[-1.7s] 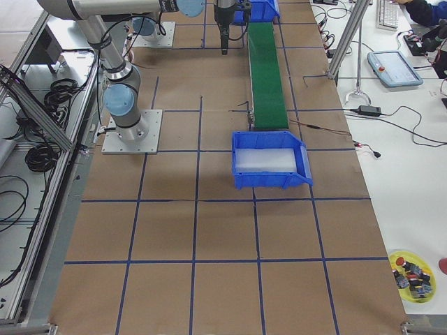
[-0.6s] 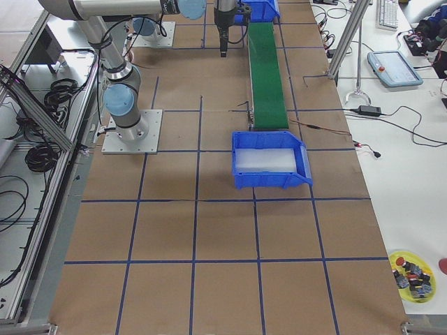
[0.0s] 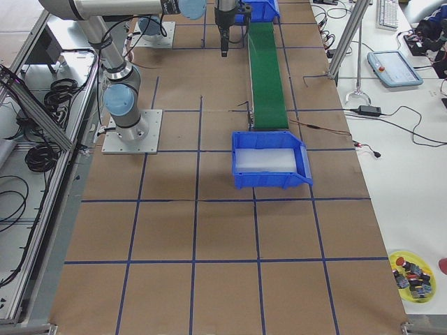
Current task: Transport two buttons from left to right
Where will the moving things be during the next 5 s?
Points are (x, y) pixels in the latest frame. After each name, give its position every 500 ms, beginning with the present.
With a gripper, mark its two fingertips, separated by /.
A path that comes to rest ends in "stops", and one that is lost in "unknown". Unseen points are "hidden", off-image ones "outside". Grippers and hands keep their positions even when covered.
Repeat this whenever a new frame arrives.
robot's left gripper: outside outside outside outside outside/(244, 2) (241, 4)/(241, 11) (241, 6)/(242, 11) (241, 8)/(241, 11) outside/(244, 0) outside outside

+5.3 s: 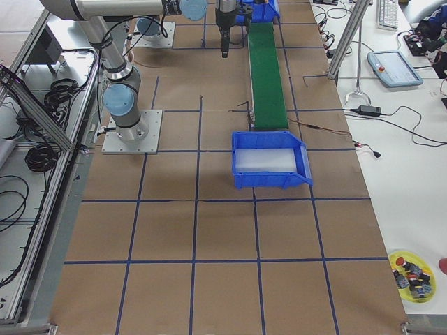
yellow-capped push button: (261, 1) (262, 16) (263, 31) (263, 37) (263, 41) (264, 44) (264, 46) (265, 49) (265, 51) (265, 53) (265, 56)
robot's left gripper: (261, 0)/(261, 4) (264, 24)/(265, 28) (266, 33)/(266, 37) (264, 29)/(265, 36) (264, 11)/(265, 20) outside outside outside outside outside/(258, 2) (254, 4)/(255, 11)

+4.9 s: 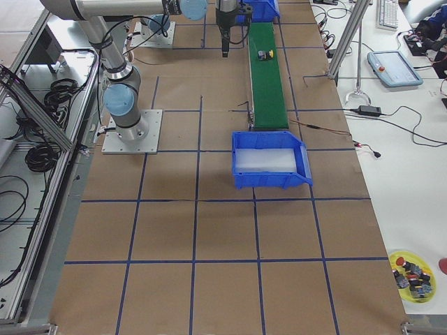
yellow-capped push button: (265, 55) (266, 58) (266, 60) (266, 62) (267, 65) (267, 67) (267, 70) (267, 73) (267, 75) (268, 78) (269, 82)
robot's left gripper: (255, 3)/(255, 10) (253, 6)/(254, 12) (255, 7)/(255, 11) outside/(256, 1) outside outside outside/(258, 1) (257, 10)/(259, 14) (259, 19)/(261, 22) (260, 25)/(262, 29) (261, 20)/(265, 27)
robot's right gripper: (226, 43)/(225, 57) (226, 43)/(225, 57) (226, 43)/(225, 57) (226, 43)/(225, 57) (226, 43)/(225, 57) (226, 43)/(225, 57) (226, 43)/(225, 57) (226, 43)/(225, 57) (235, 47)/(234, 61) (250, 54)/(250, 67) (258, 64)/(258, 78)

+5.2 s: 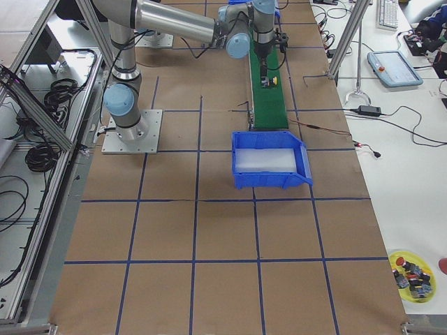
yellow-capped push button: (269, 82) (270, 85) (270, 88) (272, 91) (275, 94) (276, 100) (269, 124) (262, 146) (255, 157) (254, 161) (253, 163)
robot's left gripper: (262, 15)/(266, 23) (253, 0)/(257, 8) outside outside stops
robot's right gripper: (263, 67)/(263, 80) (272, 75)/(272, 89) (272, 81)/(273, 94) (270, 85)/(270, 99) (270, 90)/(270, 99) (277, 97)/(278, 103) (276, 116)/(277, 123) (261, 145)/(261, 153) (256, 155)/(255, 162) (254, 159)/(254, 167) (256, 155)/(256, 170)

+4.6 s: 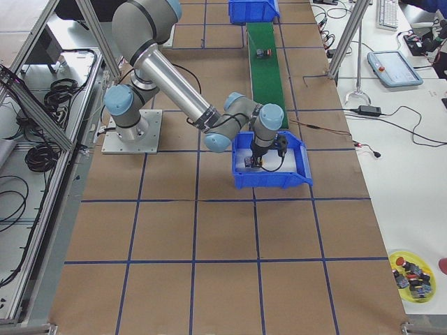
red-capped push button: (263, 54) (264, 56) (264, 59) (265, 62) (265, 65) (266, 67) (266, 70) (266, 74) (267, 77) (267, 80) (267, 83)
robot's right gripper: (254, 159)/(254, 168) (258, 152)/(257, 169) (269, 128)/(268, 147) (272, 88)/(272, 104) (270, 55)/(271, 68) (270, 57)/(272, 70) (268, 64)/(270, 77) (267, 72)/(269, 85) (267, 73)/(269, 87) (267, 76)/(268, 90) (268, 77)/(269, 91)

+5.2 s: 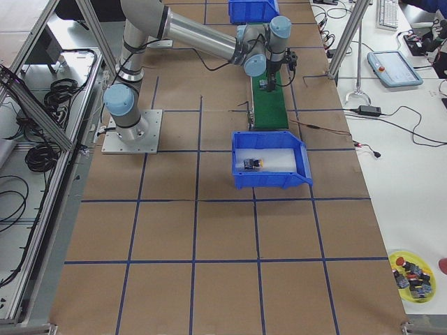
red-capped push button: (267, 84) (268, 88) (269, 91) (270, 93) (274, 97) (281, 107) (284, 133) (284, 152) (281, 158) (281, 161) (281, 163)
robot's right gripper: (268, 78)/(269, 92) (269, 79)/(270, 93) (267, 84)/(267, 98) (265, 90)/(265, 101) (269, 96)/(269, 102) (280, 105)/(280, 112) (287, 129)/(289, 136) (280, 152)/(281, 160) (275, 158)/(276, 166) (278, 160)/(279, 169) (281, 154)/(284, 171)

